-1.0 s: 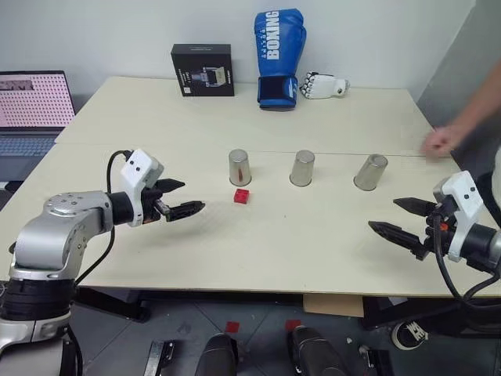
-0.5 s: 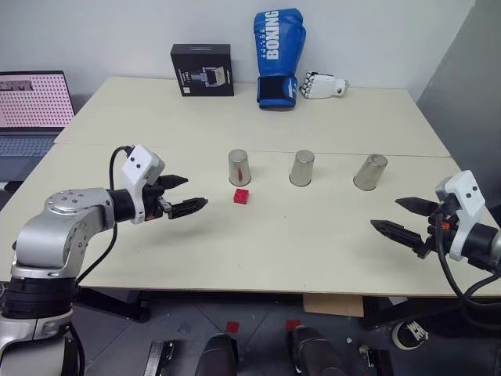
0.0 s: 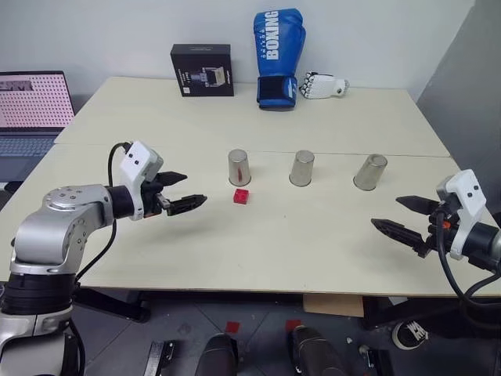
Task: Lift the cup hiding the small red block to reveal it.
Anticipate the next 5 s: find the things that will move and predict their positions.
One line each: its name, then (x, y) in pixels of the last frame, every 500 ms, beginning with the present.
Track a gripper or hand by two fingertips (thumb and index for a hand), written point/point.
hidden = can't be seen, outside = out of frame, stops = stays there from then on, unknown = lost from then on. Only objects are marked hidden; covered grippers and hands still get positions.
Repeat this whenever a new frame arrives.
steel cup: (240, 168) (240, 168) (240, 168) (240, 175) (248, 188) (278, 178) (297, 172) (297, 172) (295, 172) (291, 168) (306, 171)
steel cup: (302, 168) (302, 168) (302, 168) (302, 168) (294, 168) (253, 165) (228, 164) (228, 164) (226, 164) stops
steel cup: (370, 172) (370, 172) (370, 172) (370, 172) (370, 172) (370, 172) (369, 172) (361, 171) stops
left gripper: (188, 177)/(207, 197) (189, 178)/(208, 199) (190, 178)/(209, 199) (190, 177)/(209, 198) (190, 176)/(209, 197) (190, 174)/(210, 196) (198, 177)/(217, 199) (235, 193)/(255, 218) (237, 193)/(260, 217) stops
right gripper: (395, 200)/(371, 220) (395, 200)/(371, 220) (395, 200)/(371, 220) (395, 199)/(371, 220) (395, 198)/(371, 219) (395, 198)/(370, 219) (383, 198)/(358, 217) (335, 188)/(309, 200) (306, 171)/(284, 183) (301, 164)/(282, 172) (317, 168)/(295, 176)
hand on the left: outside outside outside (273, 149)/(256, 143) (260, 194)/(234, 193) (290, 179)/(266, 176) (321, 164)/(295, 160) (374, 179)/(344, 174) outside outside outside
hand on the right: outside outside outside outside (321, 159)/(294, 173) (268, 160)/(241, 170) (286, 161)/(267, 179) (482, 204)/(474, 215) (490, 162)/(488, 172) outside outside

